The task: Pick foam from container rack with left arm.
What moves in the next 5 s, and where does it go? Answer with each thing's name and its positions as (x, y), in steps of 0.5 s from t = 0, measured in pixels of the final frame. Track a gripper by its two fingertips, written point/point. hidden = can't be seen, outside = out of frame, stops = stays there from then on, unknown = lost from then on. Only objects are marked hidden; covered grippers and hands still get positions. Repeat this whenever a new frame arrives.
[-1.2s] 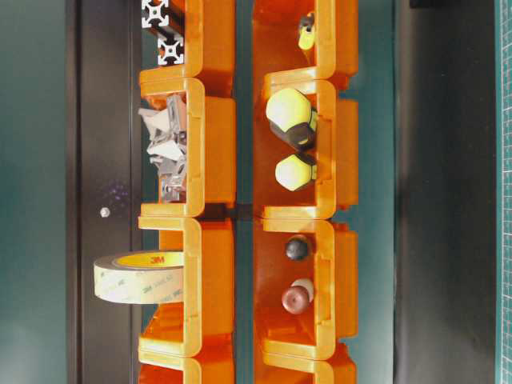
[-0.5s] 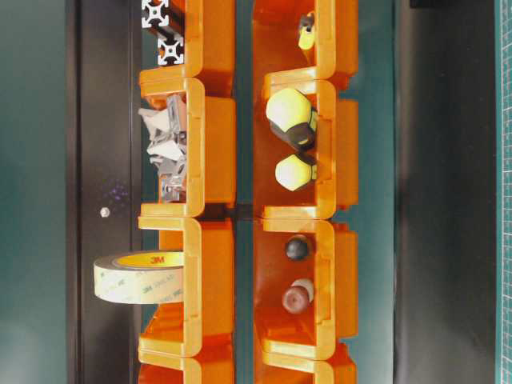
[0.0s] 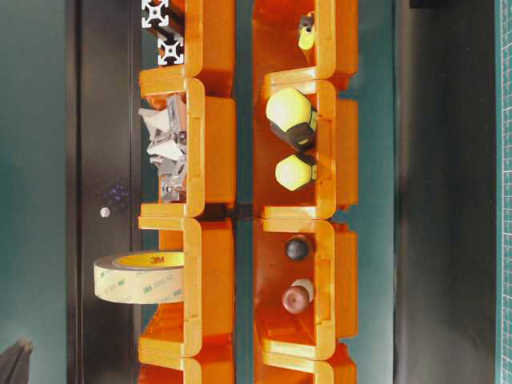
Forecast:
roll of 3M foam tape: (152, 278) (152, 278) (152, 278) (152, 278) (103, 274) (53, 271) (67, 273) (180, 283) (294, 294) (484, 276) hidden
black gripper: (24, 342)/(30, 346) (31, 291)/(94, 323) (55, 273)/(120, 317) (93, 238)/(144, 301) (84, 228)/(121, 291) (74, 217)/(98, 282) (102, 222)/(117, 283) (189, 250)/(201, 300) (276, 278)/(286, 318) (332, 298)/(337, 321) (289, 320)/(293, 345)

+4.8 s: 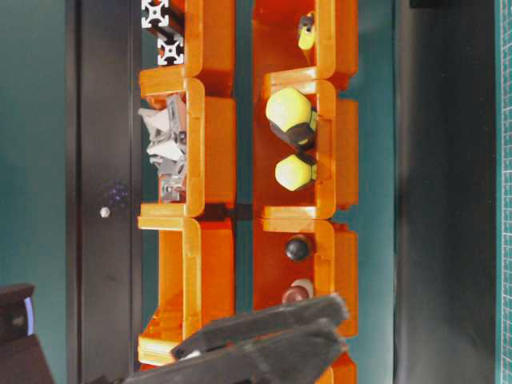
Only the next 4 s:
black gripper: (342, 304)/(343, 340) (212, 343)/(220, 353) outside outside outside outside outside outside outside

